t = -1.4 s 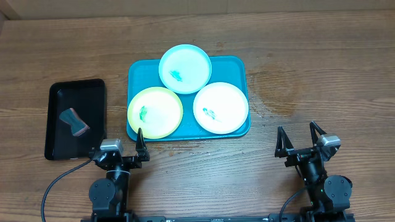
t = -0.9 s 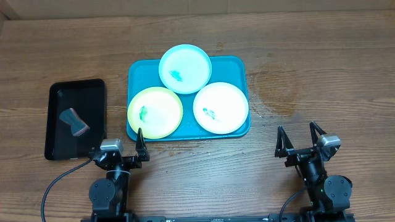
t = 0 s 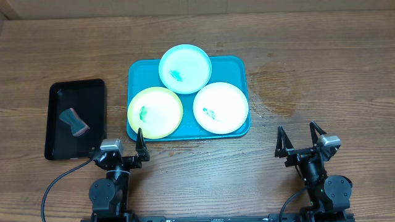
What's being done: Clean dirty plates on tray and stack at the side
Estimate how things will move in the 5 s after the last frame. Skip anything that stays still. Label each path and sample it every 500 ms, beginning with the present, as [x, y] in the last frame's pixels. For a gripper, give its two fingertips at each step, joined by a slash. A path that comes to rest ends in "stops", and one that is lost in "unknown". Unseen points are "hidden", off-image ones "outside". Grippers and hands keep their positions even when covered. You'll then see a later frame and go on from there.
robot's left gripper: [106, 132]/[139, 130] [106, 132]/[139, 130] [106, 132]/[138, 130] [102, 126]/[135, 141] [78, 95]/[122, 97] [62, 67]/[99, 55] [51, 115]/[77, 92] [63, 129]/[84, 107] [73, 137]/[94, 117] [71, 134]/[86, 122] [73, 132]/[82, 125]

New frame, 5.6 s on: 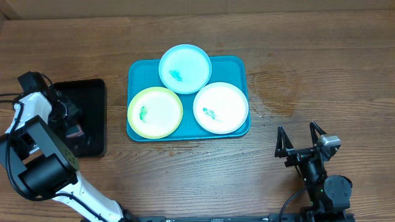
green and pink sponge: [72, 125] [72, 124] [74, 126] [69, 122] [55, 103] [64, 109] [80, 111] [91, 93] [101, 75] [144, 100] [155, 117]
robot's left gripper: [65, 120]/[74, 113] [61, 129]/[84, 112] [76, 128]/[77, 127] [67, 125]/[77, 117] [61, 111]/[62, 111] [53, 90]/[53, 90] [56, 100]/[56, 100] [77, 115]/[77, 115] [95, 70]/[95, 69] [157, 104]/[157, 104] [152, 110]/[166, 107]

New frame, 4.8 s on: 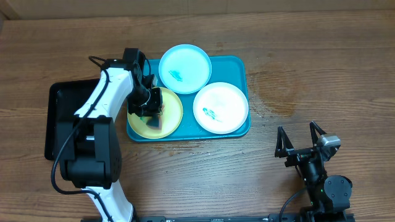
robot's left gripper: [154, 114]/[163, 112] [138, 83]/[161, 79] [100, 86]/[129, 74] [103, 72]/[132, 60] [109, 81]/[134, 68] [111, 96]/[140, 82] [110, 96]/[139, 82] [109, 96]/[139, 82] [110, 94]/[137, 82] [134, 107]/[150, 101] [147, 120]/[162, 116]
robot's right gripper: [280, 127]/[310, 122] [280, 127]/[310, 123] [275, 128]/[302, 120] [329, 143]/[356, 117] [290, 63]/[326, 61] [210, 76]/[215, 76] [183, 97]/[199, 97] [177, 102]/[191, 102] [179, 115]/[190, 114] [182, 115]/[187, 115] [182, 116]/[187, 116]

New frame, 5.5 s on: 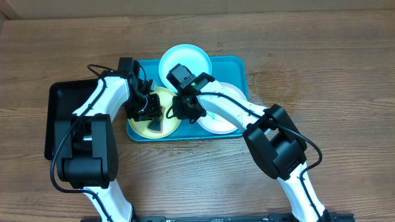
green and pink sponge: [156, 118] [141, 119] [144, 115] [151, 111] [143, 107] [131, 104] [124, 104] [117, 104] [86, 102] [65, 117] [62, 117]
yellow plate: [155, 112] [155, 112] [154, 112] [154, 112] [154, 112] [155, 112] [157, 112] [159, 112] [159, 98] [159, 80] [178, 69]
robot's left gripper: [153, 117]/[162, 115] [141, 117]/[141, 117] [134, 104]/[135, 104] [153, 104]/[153, 104] [129, 108]/[130, 108] [143, 99]/[143, 99] [144, 123]/[144, 123] [108, 96]/[108, 95] [78, 96]/[78, 96] [54, 114]/[54, 114] [56, 113]/[56, 113]
robot's right gripper: [182, 116]/[187, 116] [182, 116]/[187, 116] [181, 117]/[186, 117] [181, 116]/[186, 116] [181, 116]/[186, 116] [183, 115]/[187, 115] [183, 115]/[187, 115] [187, 115]/[187, 115] [187, 88]/[187, 87] [186, 66]/[186, 66] [172, 68]/[172, 68]

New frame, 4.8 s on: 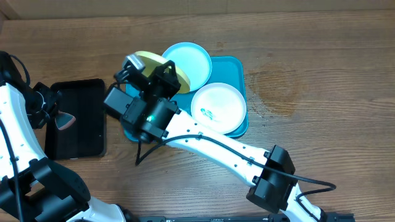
yellow plate: [160, 73] [204, 63] [247, 53] [276, 58] [283, 87] stops
robot's right gripper: [174, 65]/[174, 65] [184, 81]/[184, 81] [265, 44]/[265, 44] [306, 77]/[306, 77] [298, 93]/[319, 106] [259, 36]/[282, 43] [203, 52]/[227, 46] [198, 56]/[216, 48] [194, 61]/[208, 53] [194, 63]/[209, 55] [198, 62]/[201, 61]

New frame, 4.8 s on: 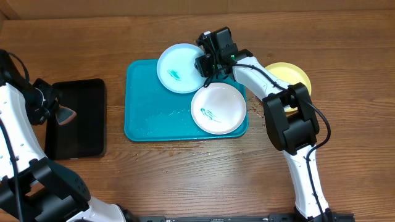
green and pink sponge: [64, 113] [64, 113] [64, 113] [64, 113] [64, 113] [64, 113] [64, 113] [74, 114] [84, 123] [85, 127] [85, 128]
light blue plate: [183, 68] [177, 72] [174, 74] [171, 79] [156, 101] [152, 106] stops
robot's left gripper: [56, 108]/[57, 107] [57, 107]/[57, 107] [57, 108]/[57, 107] [57, 107]/[57, 107] [57, 107]/[57, 107] [57, 107]/[57, 107] [57, 107]/[57, 107] [70, 109]/[70, 109] [80, 120]/[80, 119] [75, 127]/[81, 120] [78, 127]/[82, 123]
robot's right gripper: [197, 66]/[206, 61] [191, 61]/[191, 61] [185, 59]/[195, 53] [188, 64]/[191, 62] [176, 89]/[178, 88] [167, 88]/[176, 80] [173, 93]/[173, 93] [179, 103]/[179, 103] stops

